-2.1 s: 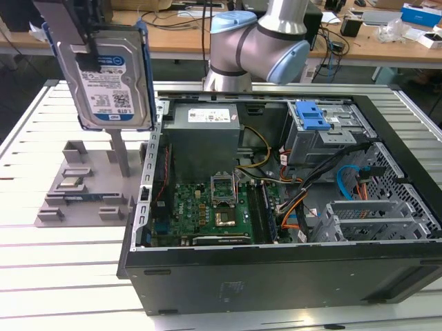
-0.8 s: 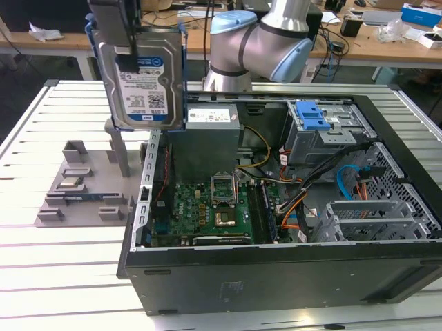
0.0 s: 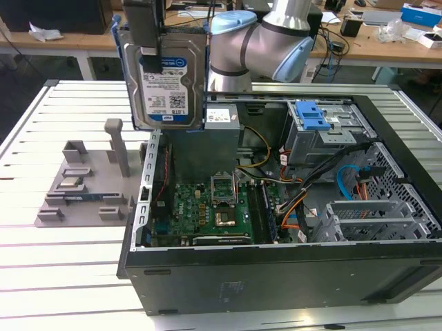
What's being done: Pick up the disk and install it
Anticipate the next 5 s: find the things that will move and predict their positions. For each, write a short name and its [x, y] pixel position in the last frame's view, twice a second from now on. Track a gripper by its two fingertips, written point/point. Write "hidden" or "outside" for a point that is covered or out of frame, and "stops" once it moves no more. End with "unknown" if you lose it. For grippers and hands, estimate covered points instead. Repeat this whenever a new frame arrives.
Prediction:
hard disk in blue caddy: [164, 78] [188, 81] [211, 85] [234, 88] [258, 92] [264, 95] [266, 99] [268, 103] [270, 106] [272, 110] [274, 114]
black robot gripper: [153, 70]/[154, 63] [177, 74]/[178, 66] [201, 78]/[201, 70] [225, 82]/[225, 74] [249, 85]/[249, 77] [256, 90]/[255, 81] [258, 94]/[257, 85] [260, 98]/[259, 89] [262, 102]/[261, 93] [264, 106]/[263, 97] [266, 110]/[265, 101]

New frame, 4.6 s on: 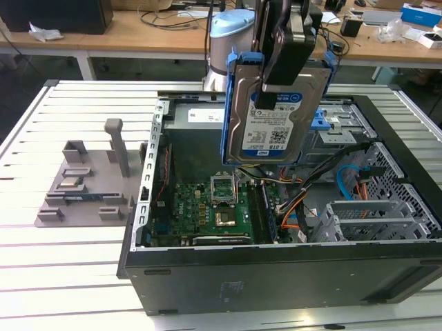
hard disk in blue caddy: [273, 111] [275, 115] [277, 119] [278, 122] [281, 129] [284, 135] [287, 141] [289, 147] [292, 153] [294, 158] [299, 163]
black robot gripper: [264, 107]/[264, 98] [267, 111]/[266, 102] [269, 114]/[267, 106] [270, 118]/[269, 109] [272, 126]/[271, 116] [275, 133]/[273, 124] [277, 141]/[276, 131] [279, 148]/[278, 137] [281, 154]/[280, 143] [283, 160]/[282, 149] [287, 165]/[286, 154]

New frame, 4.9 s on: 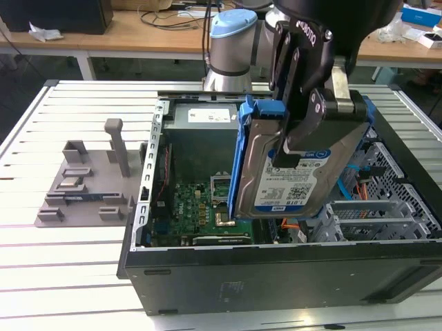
hard disk in blue caddy: [296, 163] [309, 165] [322, 168] [334, 171] [347, 171] [360, 171] [375, 171] [389, 171] [396, 171] [402, 171] [407, 171]
black robot gripper: [285, 165]/[283, 154] [298, 168]/[297, 157] [312, 171]/[310, 160] [326, 175]/[323, 163] [339, 175]/[336, 164] [353, 175]/[350, 164] [370, 175]/[366, 164] [386, 175]/[381, 164] [395, 175]/[390, 164] [402, 175]/[397, 164] [408, 175]/[403, 164]

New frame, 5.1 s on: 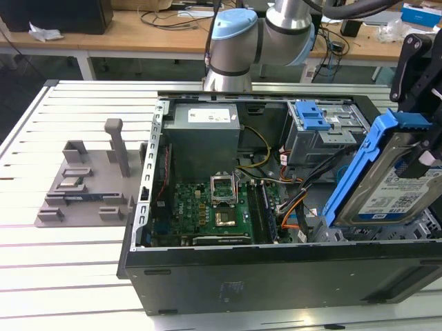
hard disk in blue caddy: [408, 171] [418, 172] [423, 168] [425, 163] [418, 159] [414, 157] [414, 157] [413, 157] [412, 160] [410, 163] [408, 168]
black robot gripper: [410, 175]/[405, 164] [423, 176]/[418, 165] [429, 171]/[424, 161] [430, 164]/[424, 154] [421, 160]/[415, 150] [416, 157]/[410, 148] [416, 157]/[410, 148] [415, 158]/[410, 148] [414, 160]/[408, 151] [411, 164]/[405, 154] [409, 168]/[404, 159]

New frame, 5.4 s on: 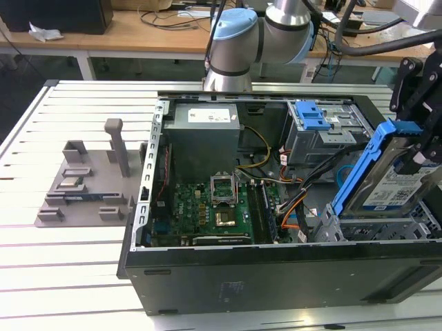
hard disk in blue caddy: [405, 172] [401, 177] [398, 182] [394, 188] [390, 194] [386, 201] [380, 208] [371, 217] [364, 224] stops
black robot gripper: [405, 172]/[401, 162] [401, 177]/[396, 168] [397, 182]/[392, 172] [392, 188]/[388, 179] [387, 195]/[383, 185] [385, 198]/[380, 187] [382, 198]/[378, 188] [380, 195]/[377, 188] [380, 191]/[379, 188] [391, 189]/[389, 185] [392, 180]/[390, 176]

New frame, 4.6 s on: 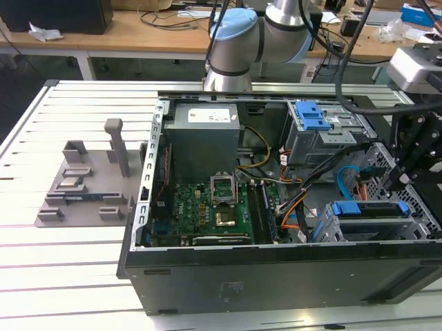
black power connector with orange wires: [372, 172] [372, 172] [372, 172] [372, 172] [372, 172] [372, 172] [372, 173] [372, 174] [372, 176] [379, 183] [385, 188]
black robot gripper: [393, 188]/[392, 185] [391, 177]/[389, 174] [382, 173]/[377, 165] [379, 177]/[371, 165] [379, 179]/[370, 167] [377, 179]/[368, 166] [377, 178]/[370, 168] [377, 178]/[372, 171] [378, 178]/[374, 173] [382, 186]/[379, 182] [385, 192]/[383, 188]

